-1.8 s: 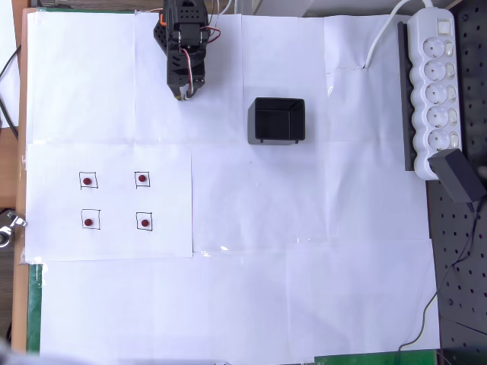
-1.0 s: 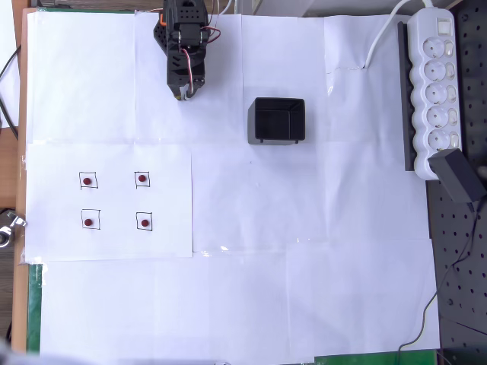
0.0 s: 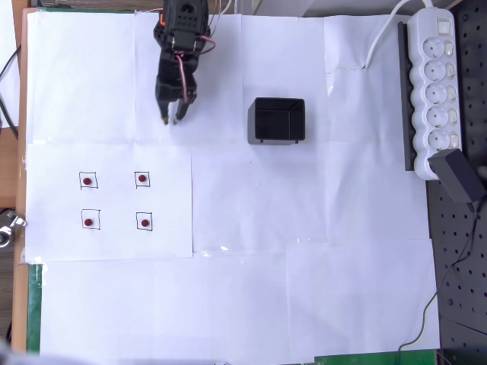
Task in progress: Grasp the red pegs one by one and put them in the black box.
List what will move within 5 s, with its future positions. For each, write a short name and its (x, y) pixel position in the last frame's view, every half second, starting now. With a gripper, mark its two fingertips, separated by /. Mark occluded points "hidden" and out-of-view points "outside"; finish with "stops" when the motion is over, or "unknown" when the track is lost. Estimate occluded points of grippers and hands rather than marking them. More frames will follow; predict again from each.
red peg: (142, 178) (142, 178) (142, 178) (142, 178) (142, 178) (142, 173) (188, 162) (264, 113) hidden hidden (263, 125)
black robot gripper: (166, 124)/(175, 124) (154, 141)/(165, 144) (142, 159)/(156, 164) (136, 175)/(151, 179) (135, 179)/(149, 184) (137, 174)/(148, 177) (184, 162)/(193, 164) (261, 116)/(269, 112) (265, 128)/(278, 120) (210, 151)/(225, 148) (156, 173)/(172, 176)

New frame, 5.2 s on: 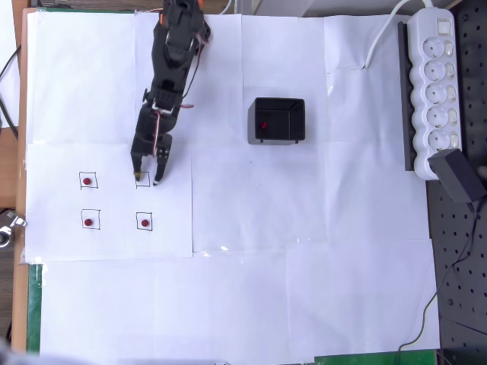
red peg: (145, 223) (145, 223) (145, 223) (145, 223) (147, 221) (148, 217) hidden hidden hidden hidden (265, 114)
black robot gripper: (138, 180)/(154, 185) (135, 209)/(151, 213) (137, 221)/(154, 224) (138, 224)/(153, 227) (141, 229)/(149, 229) (142, 224)/(150, 225) (167, 183)/(176, 184) (234, 131)/(243, 128) (286, 118)/(293, 113) (274, 123)/(285, 115) (236, 143)/(256, 136)

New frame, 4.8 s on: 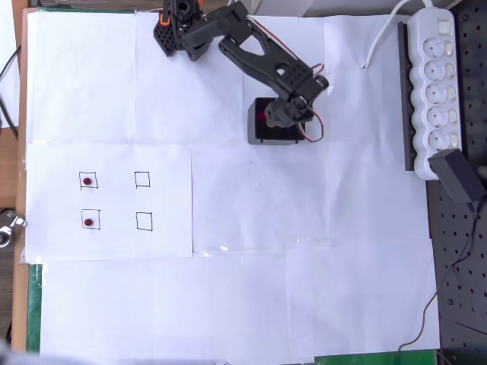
red peg: (87, 181) (87, 181) (87, 181) (87, 181) (87, 181) (87, 181) (87, 181) (85, 180) (105, 164) hidden hidden
black robot gripper: (271, 125)/(285, 116) (190, 161)/(214, 158) (130, 165)/(148, 171) (92, 170)/(106, 180) (85, 174)/(100, 184) (81, 178)/(96, 188) (81, 179)/(94, 186) (81, 178)/(90, 183) (100, 164)/(109, 167) (209, 136)/(218, 135) (268, 119)/(275, 115)

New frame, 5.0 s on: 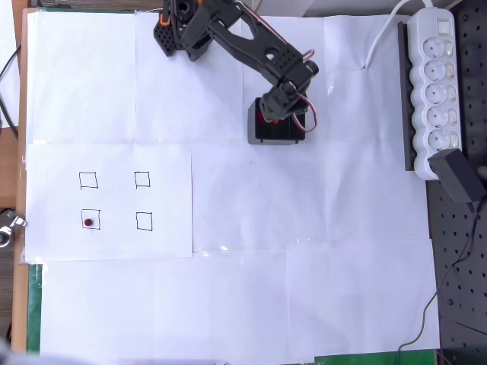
black robot gripper: (268, 119)/(275, 115) (263, 135)/(280, 128) (234, 151)/(257, 145) (121, 173)/(139, 179) (91, 191)/(107, 200) (83, 208)/(99, 217) (81, 217)/(97, 226) (82, 221)/(96, 228) (84, 223)/(95, 228) (101, 204)/(111, 207) (152, 166)/(161, 168)

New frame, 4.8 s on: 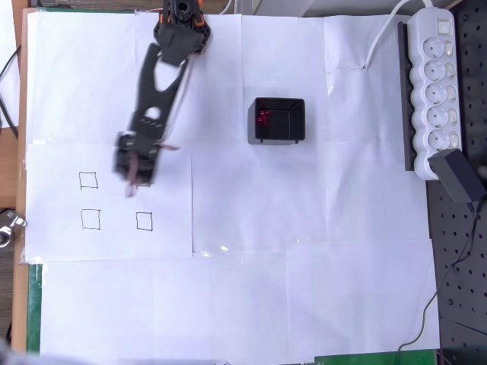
black robot gripper: (126, 176)/(135, 179) (193, 152)/(201, 151) (260, 128)/(267, 124) (270, 128)/(284, 121) (265, 133)/(288, 125) (215, 124)/(233, 120) (184, 102)/(191, 102) (182, 100)/(188, 100) stops

